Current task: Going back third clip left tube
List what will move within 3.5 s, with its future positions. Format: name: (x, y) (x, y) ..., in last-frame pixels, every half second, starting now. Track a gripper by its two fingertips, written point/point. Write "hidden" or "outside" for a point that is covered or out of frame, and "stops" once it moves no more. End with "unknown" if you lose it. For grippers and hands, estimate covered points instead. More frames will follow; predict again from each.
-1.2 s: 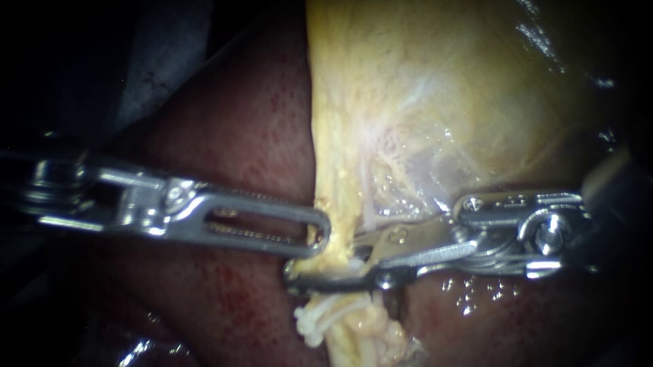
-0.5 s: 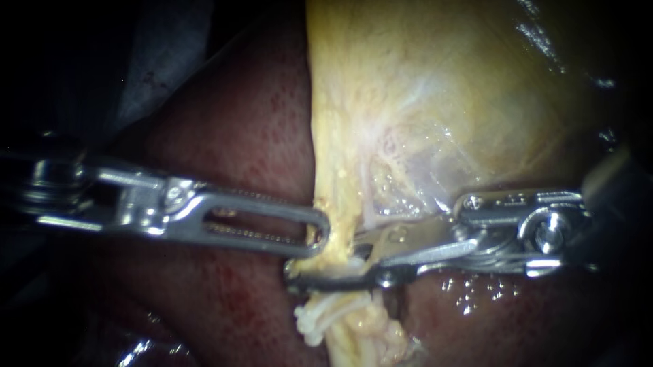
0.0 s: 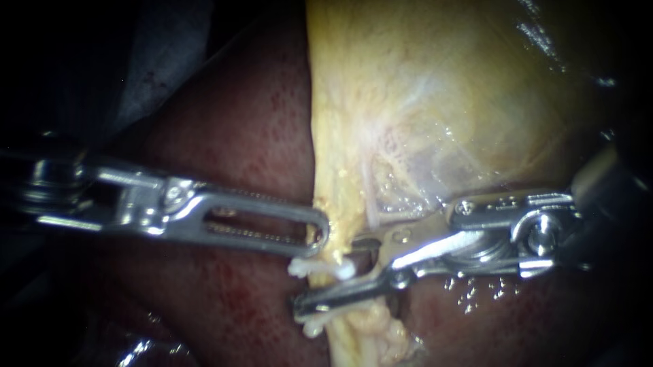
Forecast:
white surgical clip: (321, 268) (323, 269) (324, 270) (325, 271) (324, 270) (323, 269) (329, 267) (347, 263)
left gripper: (329, 233)/(324, 225) (328, 233)/(324, 225) (328, 233)/(324, 225) (328, 233)/(323, 225) (326, 231)/(322, 223) (325, 229)/(321, 221) (333, 226)/(328, 218) (354, 221)/(348, 214)
right gripper: (296, 309)/(314, 245) (308, 306)/(327, 243) (321, 303)/(340, 242) (334, 300)/(353, 241) (391, 269)/(400, 208) (448, 238)/(446, 176) (484, 221)/(475, 159) (487, 226)/(477, 163)

